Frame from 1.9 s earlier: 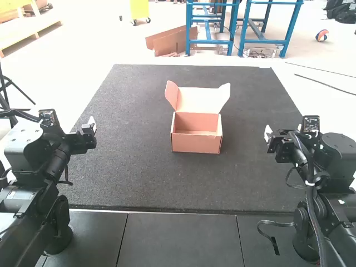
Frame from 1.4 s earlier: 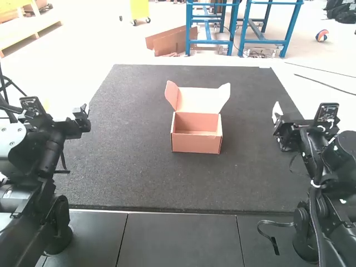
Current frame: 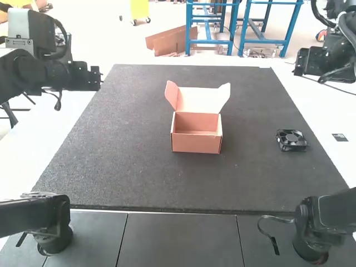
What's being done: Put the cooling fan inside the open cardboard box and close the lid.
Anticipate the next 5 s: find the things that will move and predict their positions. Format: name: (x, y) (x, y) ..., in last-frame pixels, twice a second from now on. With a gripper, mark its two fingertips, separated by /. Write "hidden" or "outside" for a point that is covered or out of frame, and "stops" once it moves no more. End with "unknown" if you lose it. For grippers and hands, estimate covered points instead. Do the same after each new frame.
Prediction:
black cooling fan: (292, 140) (292, 140) (292, 140) (292, 140) (292, 140) (292, 140) (292, 140) (292, 140) (292, 140) (292, 140) (297, 121)
robot's left gripper: (67, 80)/(99, 79) (82, 79)/(112, 82) (82, 80)/(113, 82) (83, 83)/(113, 86) (83, 81)/(113, 84) (84, 82)/(114, 86) (84, 82)/(114, 86) (84, 82)/(114, 86) (84, 83)/(114, 86) (84, 84)/(114, 88) (84, 80)/(114, 83)
robot's right gripper: (295, 73)/(327, 76) (312, 101)/(343, 104) (308, 119)/(336, 121) (314, 134)/(341, 137) (309, 131)/(333, 134) (299, 133)/(321, 136) (301, 132)/(323, 135) (303, 134)/(326, 137) (301, 140)/(324, 142) (305, 142)/(305, 142) (307, 131)/(307, 131)

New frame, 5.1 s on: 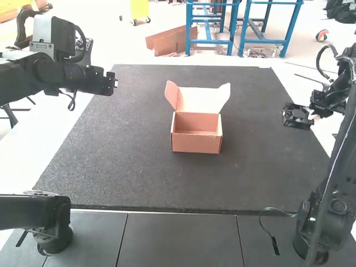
black cooling fan: (298, 116) (272, 96) (240, 84) (210, 90) (201, 102) (199, 110) (197, 120) (196, 130) (195, 134) stops
robot's left gripper: (84, 81)/(114, 84) (86, 86)/(116, 89) (86, 86)/(116, 89) (86, 86)/(115, 89) (85, 85)/(115, 88) (85, 85)/(114, 88) (85, 85)/(114, 88) (85, 85)/(114, 87) (93, 85)/(122, 87) (111, 81)/(137, 83) (121, 84)/(145, 86)
robot's right gripper: (310, 121)/(310, 121) (299, 97)/(299, 97) (255, 88)/(255, 88) (221, 94)/(221, 94) (212, 102)/(212, 102) (211, 112)/(211, 112) (208, 122)/(208, 122) (204, 124)/(212, 126) (197, 83)/(216, 90) (219, 83)/(241, 87) (223, 77)/(244, 83)

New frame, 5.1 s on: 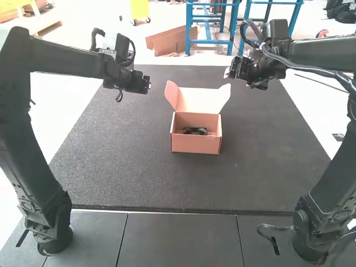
robot's left gripper: (122, 84)/(146, 86) (129, 79)/(151, 81) (131, 82)/(153, 84) (142, 80)/(164, 83) (142, 81)/(164, 83) (148, 83)/(170, 85) (148, 84)/(170, 85) (148, 85)/(170, 86) (153, 82)/(175, 84) (154, 84)/(176, 86) (151, 83)/(173, 85)
robot's right gripper: (226, 76)/(247, 82) (222, 73)/(241, 80) (217, 77)/(235, 85) (216, 76)/(234, 84) (218, 77)/(232, 84) (219, 78)/(231, 84) (223, 82)/(227, 84) (225, 84)/(225, 84) (230, 87)/(230, 87) (226, 87)/(226, 87) (225, 91)/(225, 91)

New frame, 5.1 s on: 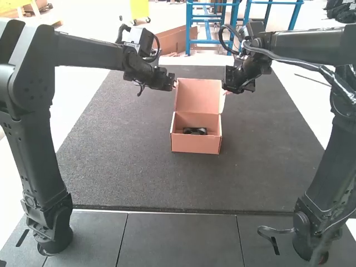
brown cardboard box with hinged lid: (197, 116) (197, 116) (197, 117) (197, 119) (197, 120) (197, 121) (197, 124) (198, 127) stops
robot's left gripper: (151, 84)/(173, 86) (151, 90)/(173, 92) (152, 97)/(173, 98) (150, 99)/(171, 99) (147, 99)/(169, 100) (155, 106)/(177, 108) (154, 108)/(176, 109) (146, 102)/(168, 106) (140, 95)/(164, 99) (149, 71)/(173, 74) (172, 86)/(194, 92)
robot's right gripper: (224, 93)/(224, 93) (226, 98)/(226, 98) (223, 105)/(223, 105) (221, 119)/(221, 119) (220, 122)/(220, 122) (221, 122)/(221, 122) (221, 122)/(221, 122) (222, 131)/(222, 131) (213, 130)/(231, 132) (210, 108)/(232, 112) (233, 77)/(255, 83)

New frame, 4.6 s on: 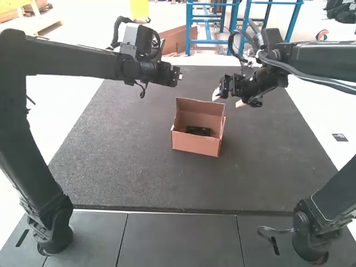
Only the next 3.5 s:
robot's left gripper: (155, 72)/(179, 76) (172, 90)/(194, 96) (165, 109)/(186, 117) (161, 103)/(182, 110) (138, 48)/(164, 53) (104, 80)/(133, 86) (86, 107)/(116, 113) (79, 126)/(108, 126)
robot's right gripper: (215, 99)/(237, 104) (233, 77)/(256, 83) (232, 81)/(254, 87) (232, 86)/(254, 92) (236, 71)/(259, 72) (251, 84)/(278, 83) (264, 110)/(294, 108) (279, 119)/(310, 120)

